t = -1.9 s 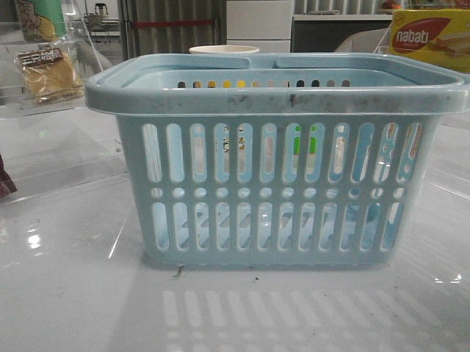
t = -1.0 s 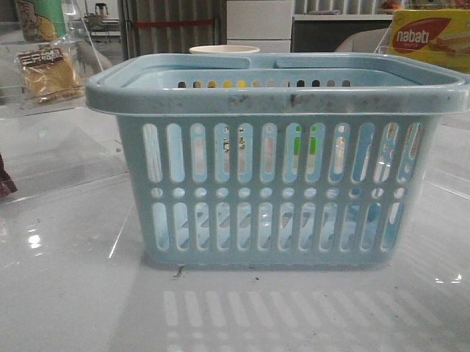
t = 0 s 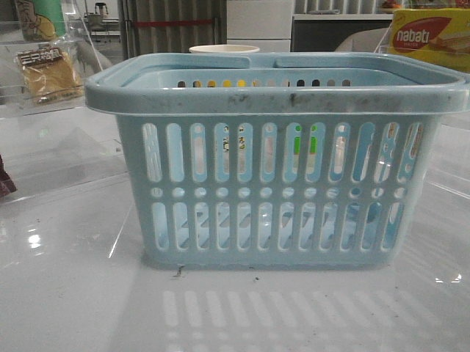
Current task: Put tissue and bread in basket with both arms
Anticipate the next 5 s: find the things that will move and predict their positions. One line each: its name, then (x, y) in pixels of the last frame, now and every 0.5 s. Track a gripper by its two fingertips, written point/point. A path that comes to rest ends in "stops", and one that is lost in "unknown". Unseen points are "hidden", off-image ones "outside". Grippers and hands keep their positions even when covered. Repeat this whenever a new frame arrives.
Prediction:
black and white tissue pack: hidden hidden hidden hidden hidden hidden (303, 160) (311, 171) (325, 191) (331, 199) (331, 199)

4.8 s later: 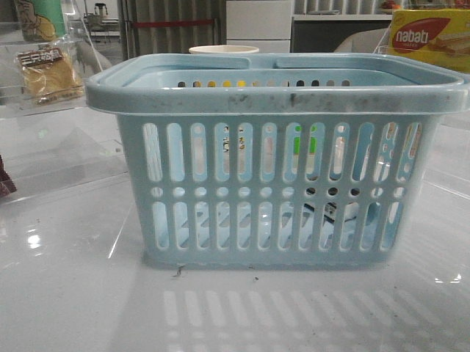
bread in clear wrapper: (50, 74) (50, 74) (50, 74) (50, 74) (50, 74) (52, 71) (54, 70) (57, 70) (56, 58) hidden hidden
left gripper: outside outside outside outside (25, 67)/(0, 64) (60, 74)/(5, 70) (58, 78)/(19, 75) (50, 83)/(31, 82) (42, 69)/(32, 69) outside outside

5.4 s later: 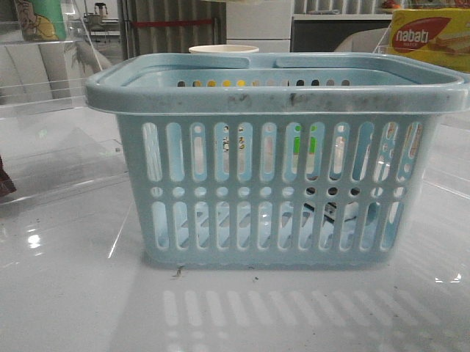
bread in clear wrapper: hidden (250, 43) (231, 171) (218, 182) (210, 189) stops
left gripper: outside (230, 43)/(217, 43) (234, 82)/(206, 78) outside outside outside outside outside outside outside outside

